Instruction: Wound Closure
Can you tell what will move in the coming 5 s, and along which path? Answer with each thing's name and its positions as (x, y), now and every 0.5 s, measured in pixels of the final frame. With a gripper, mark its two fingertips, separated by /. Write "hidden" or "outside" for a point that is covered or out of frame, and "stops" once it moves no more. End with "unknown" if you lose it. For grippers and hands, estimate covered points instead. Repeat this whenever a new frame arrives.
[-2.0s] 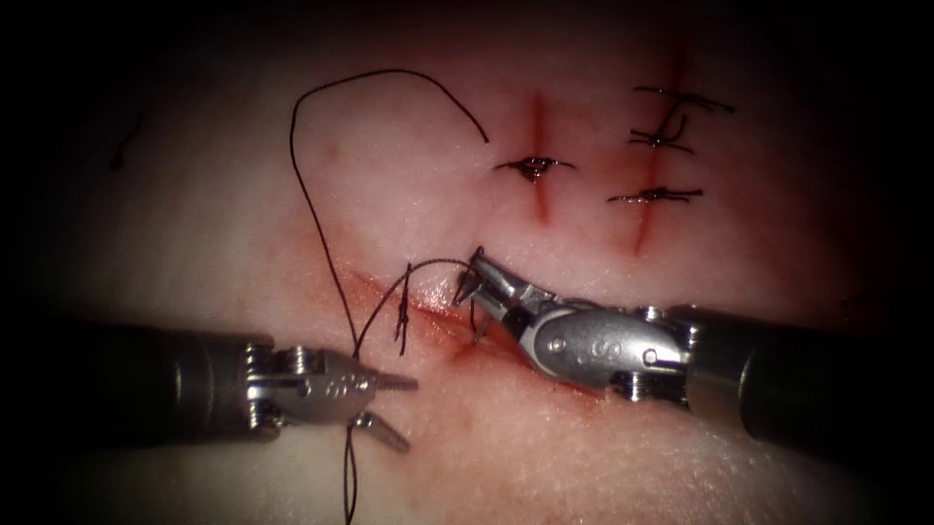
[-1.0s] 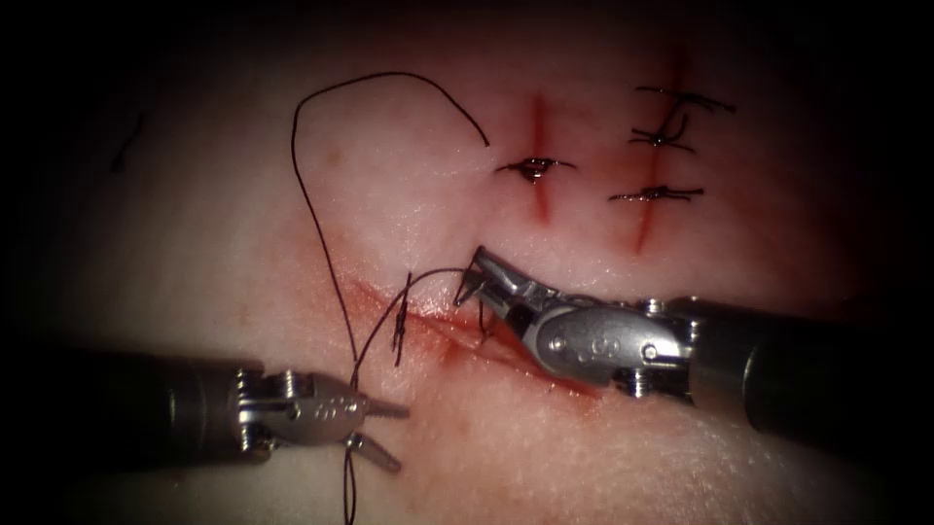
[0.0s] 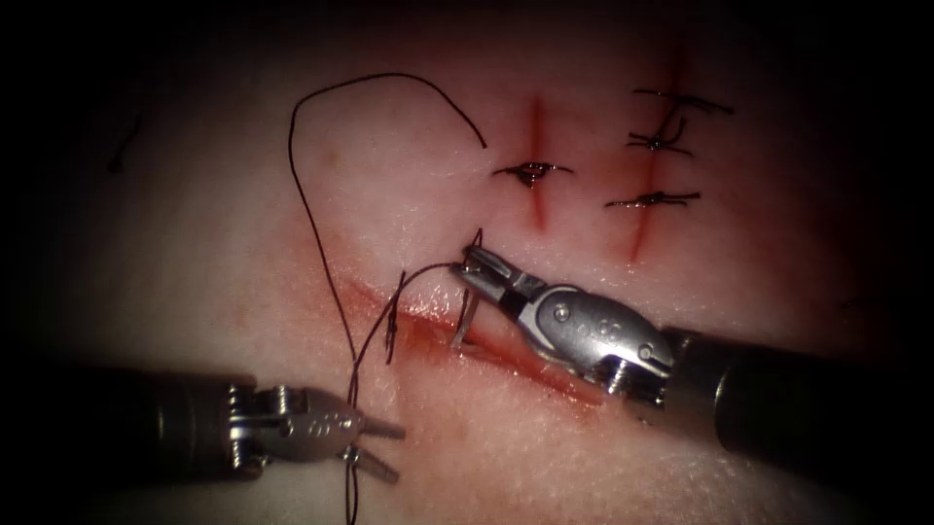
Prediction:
curved suture needle: (468, 299) (468, 300) (467, 302) (467, 303) (463, 316) (451, 327) (432, 341) (416, 371) (400, 401) (395, 408) (445, 347)
left gripper: (404, 433)/(397, 480) (405, 437)/(398, 482) (405, 441)/(399, 485) (406, 445)/(400, 487) (397, 447)/(391, 489) (389, 452)/(385, 491) (382, 458)/(379, 493) (378, 461)/(377, 493) (374, 463)/(374, 493) (372, 462)/(374, 493) (359, 426)/(353, 455)
right gripper: (468, 251)/(455, 271) (465, 254)/(453, 272) (461, 257)/(450, 272) (457, 260)/(448, 273) (459, 278)/(450, 290) (442, 291)/(434, 301) (417, 304)/(408, 314) (399, 337)/(391, 347) (381, 370)/(373, 379) (375, 379)/(368, 388) (479, 287)/(451, 311)

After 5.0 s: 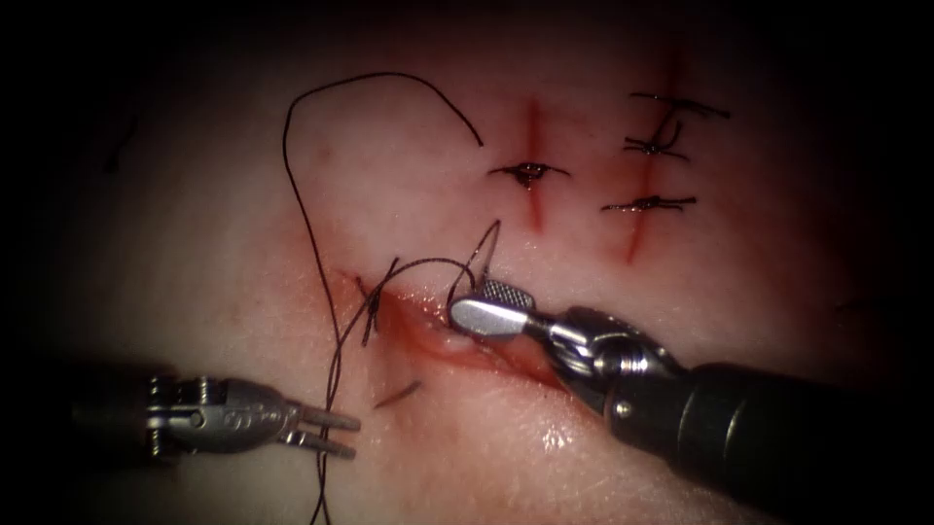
curved suture needle: (445, 347) (470, 324) (471, 324) (463, 337) (414, 352) (365, 367) (295, 448) (307, 412) (236, 387) (144, 364) (53, 341)
black suture thread: (341, 295) (341, 292) (341, 292) (341, 293) (340, 297) (339, 302) (341, 309) (343, 307) (339, 311) (334, 318) (328, 324)
left gripper: (359, 426)/(353, 455) (393, 347)/(384, 398) (451, 340)/(435, 395) (463, 362)/(451, 382) (424, 353)/(414, 368) (385, 344)/(378, 354) (309, 436)/(293, 464) (298, 426)/(290, 460) (224, 405)/(218, 434) (134, 380)/(129, 401) (44, 356)/(39, 369)
right gripper: (479, 287)/(451, 311) (555, 267)/(536, 290) (553, 287)/(536, 316) (527, 332)/(522, 344) (490, 346)/(474, 391) (452, 359)/(426, 437) (435, 330)/(406, 398) (434, 351)/(424, 371) (443, 360)/(435, 392) (454, 365)/(444, 424) (466, 370)/(452, 456)

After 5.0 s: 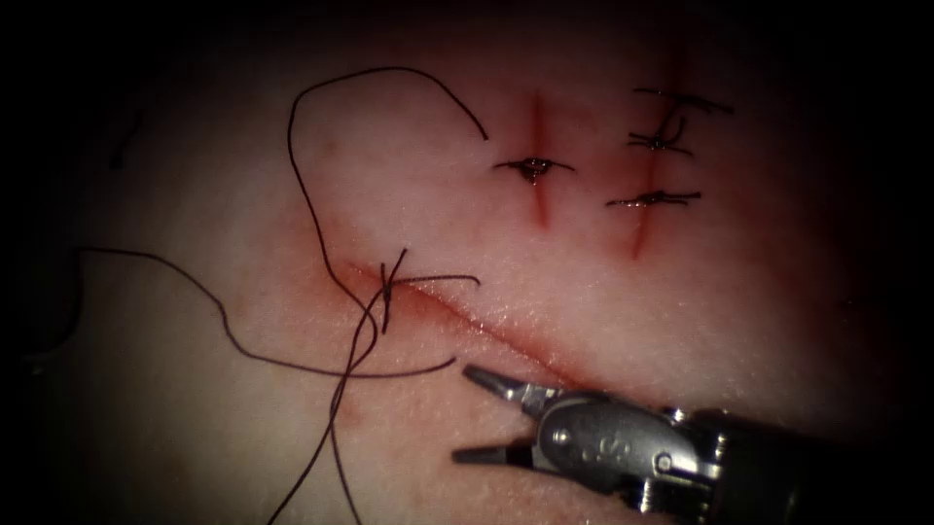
curved suture needle: (53, 341) (72, 348) (101, 348) (93, 344) hidden hidden hidden hidden (54, 286) (46, 276) (46, 277)
black suture thread: (328, 324) (329, 324) (336, 332) (333, 344) (325, 345) (318, 341) (318, 341) (318, 337) stops
left gripper: (44, 356)/(39, 369) (63, 368)/(57, 381) (96, 359)/(92, 381) (87, 356)/(84, 376) outside outside outside outside (54, 297)/(50, 312) (41, 284)/(36, 298) (43, 286)/(38, 299)
right gripper: (466, 370)/(452, 456) (450, 359)/(443, 395) (438, 438)/(432, 453) outside outside (464, 341)/(466, 423) (449, 353)/(446, 382) outside outside (454, 452)/(476, 523) (434, 382)/(458, 454)

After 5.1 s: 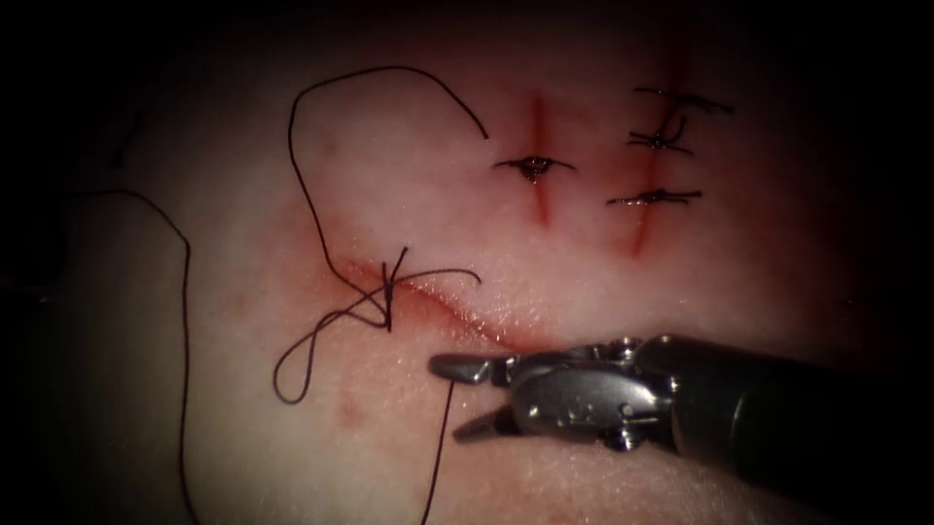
curved suture needle: (47, 277) (56, 287) (64, 295) (64, 295) (64, 297) (64, 306) stops
black suture thread: (317, 332) (324, 330) (330, 328) (330, 328) (330, 328) (330, 330) (330, 338) (335, 360) (338, 365) stops
left gripper: (44, 287)/(39, 300) (60, 295)/(56, 309) (73, 302)/(69, 315) (74, 302)/(70, 315) (73, 303)/(69, 316) (74, 315)/(70, 328) (72, 316)/(68, 329) (74, 315)/(69, 328) (74, 313)/(70, 326) (78, 316)/(74, 329) (78, 320)/(74, 333)
right gripper: (429, 365)/(454, 436) outside outside outside (438, 440)/(463, 503) (418, 376)/(446, 429) (442, 500)/(449, 509) outside (474, 523)/(496, 523) (454, 412)/(484, 469) (448, 377)/(463, 415)

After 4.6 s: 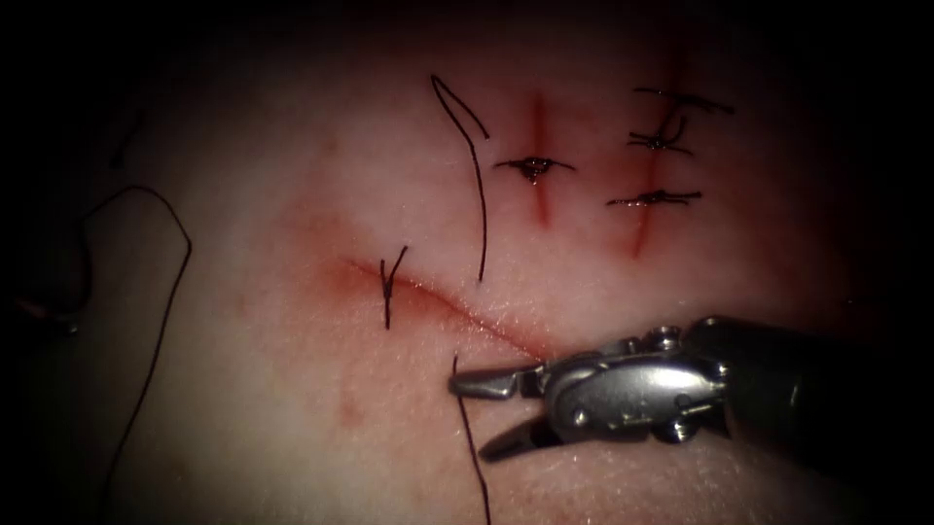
curved suture needle: (67, 309) (67, 312) (67, 314) (68, 314) (69, 314) (69, 312) (74, 311) (89, 315) (96, 318) stops
black suture thread: (339, 365) (342, 365) (335, 373) (320, 387) (306, 401) stops
left gripper: (79, 316)/(74, 330) (78, 321)/(73, 334) (78, 323)/(74, 336) (79, 323)/(75, 336) (80, 324)/(76, 337) (79, 319)/(74, 332) (88, 319)/(83, 332) (102, 323)/(99, 337) (109, 327)/(107, 340) stops
right gripper: (450, 384)/(482, 455) (447, 375)/(459, 405) outside outside outside outside (628, 303)/(607, 389) (564, 201)/(529, 235) (518, 197)/(484, 219) (488, 208)/(461, 227) (470, 222)/(463, 232)

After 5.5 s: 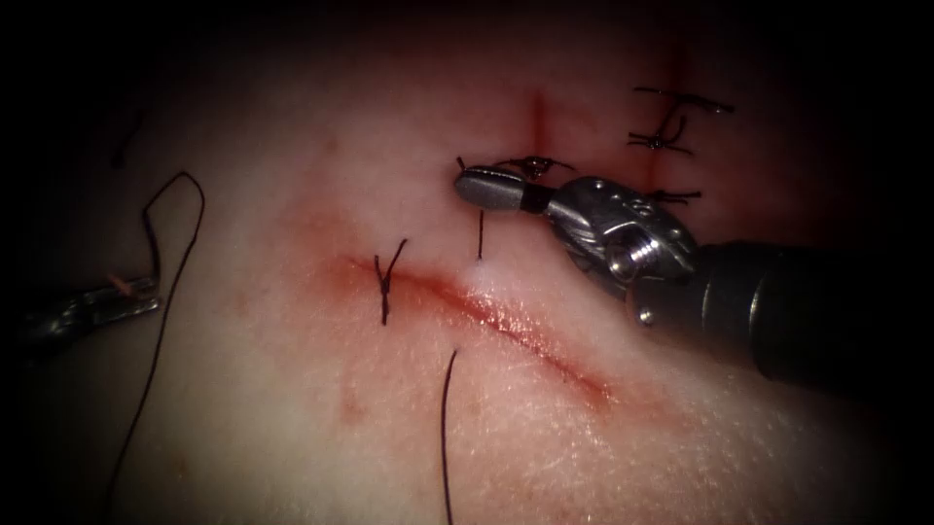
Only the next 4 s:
curved suture needle: (144, 280) (149, 267) (129, 305) (110, 342) (245, 394) stops
black suture thread: (311, 391) (317, 391) (309, 398) (302, 405) stops
left gripper: (156, 283)/(158, 303) (210, 223)/(226, 271) (185, 246)/(212, 339) (160, 269)/(197, 407) (152, 194)/(193, 346) (203, 134)/(208, 296) (305, 260)/(288, 383) (433, 450)/(403, 501) (476, 505)/(461, 523)
right gripper: (461, 174)/(454, 184) (455, 176)/(448, 188) (523, 234)/(521, 276) (590, 291)/(594, 363) (641, 230)/(626, 331) (645, 207)/(633, 286) (627, 233)/(621, 315) (616, 258)/(614, 348) (611, 286)/(611, 377)

